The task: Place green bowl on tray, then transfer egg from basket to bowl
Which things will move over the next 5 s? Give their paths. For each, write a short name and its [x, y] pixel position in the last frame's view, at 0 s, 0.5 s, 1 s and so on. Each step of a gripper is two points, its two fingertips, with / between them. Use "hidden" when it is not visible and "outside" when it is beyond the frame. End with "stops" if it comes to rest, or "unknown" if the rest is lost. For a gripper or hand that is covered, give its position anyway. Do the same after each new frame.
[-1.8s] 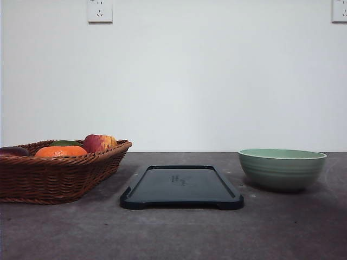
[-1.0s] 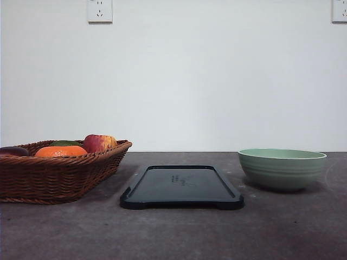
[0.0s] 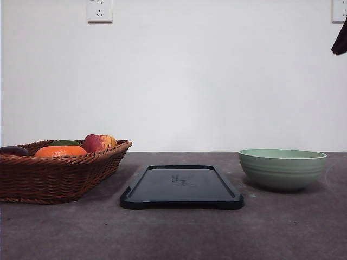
green bowl: [282, 170] [282, 170] [282, 170] [282, 170] [280, 148] [250, 110] [194, 116] [179, 149] [178, 164] stops
right gripper: [332, 51]/[337, 54] [320, 59]/[346, 66] [315, 101]/[339, 106] [309, 143]/[332, 147] [309, 138]/[322, 140] [284, 104]/[287, 104] [225, 112]/[228, 112] [209, 145]/[213, 146] [202, 151]/[217, 157] [203, 113]/[220, 117] [232, 93]/[252, 98]

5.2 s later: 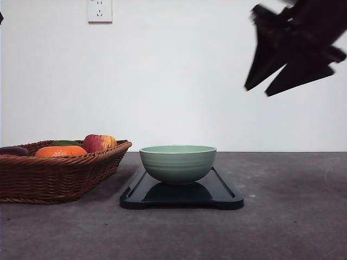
brown egg: hidden hidden hidden hidden hidden hidden hidden [63, 155] [88, 89] [154, 102] [165, 130]
left gripper: [0, 32]/[2, 22] [0, 32]/[21, 22] [34, 80]/[64, 73] [49, 133]/[79, 129] [51, 159]/[82, 157] [51, 166]/[80, 164] [52, 170]/[77, 168] [53, 161]/[76, 160] [79, 94]/[104, 94] [146, 108]/[170, 106] [156, 136]/[179, 133]
right gripper: [247, 89]/[267, 95] [284, 80]/[306, 87] stops

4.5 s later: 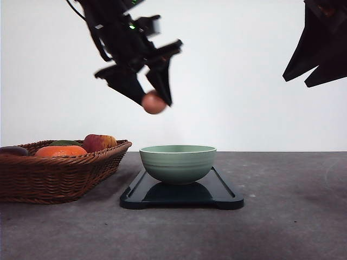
brown egg: [154, 102] [165, 132] [176, 160] hidden hidden hidden hidden hidden hidden hidden hidden
left gripper: [146, 108]/[170, 106] [157, 137]/[179, 135] [167, 165]/[188, 162] [165, 166]/[191, 162] [130, 145]/[160, 139] [87, 119]/[120, 110] [43, 93]/[80, 81] [24, 92]/[49, 82] [8, 96]/[18, 89] outside outside
right gripper: [285, 80]/[307, 86] [285, 80]/[307, 86] [285, 80]/[307, 86] [285, 80]/[307, 86] [285, 80]/[307, 86] [285, 80]/[307, 86] [285, 80]/[307, 86] [286, 78]/[302, 83] [288, 74]/[295, 78] [286, 67]/[290, 71] [285, 65]/[289, 69]

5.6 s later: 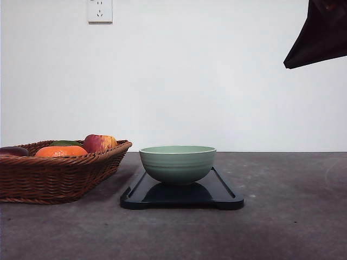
right gripper: [285, 65]/[289, 68] [315, 55]/[320, 59] [340, 47]/[344, 51] outside outside outside outside outside outside outside outside

